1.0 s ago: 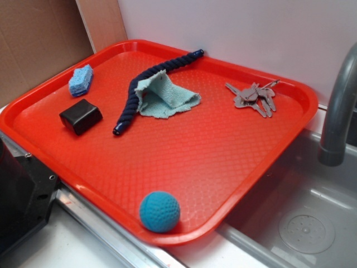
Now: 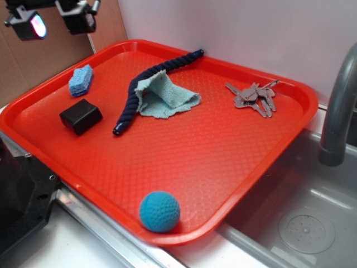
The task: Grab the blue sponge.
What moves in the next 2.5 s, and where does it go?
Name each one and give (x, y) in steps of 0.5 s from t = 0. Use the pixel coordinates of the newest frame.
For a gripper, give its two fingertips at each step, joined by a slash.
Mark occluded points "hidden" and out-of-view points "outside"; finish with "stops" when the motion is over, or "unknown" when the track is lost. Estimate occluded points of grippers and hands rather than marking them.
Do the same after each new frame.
blue sponge: (81, 80) (81, 80) (81, 80) (75, 72) (65, 57) (56, 42)
robot's right gripper: (48, 37)/(88, 32) (60, 62)/(98, 56) (59, 73)/(95, 68) (78, 83)/(111, 75) (74, 83)/(98, 78) (65, 40)/(92, 41)

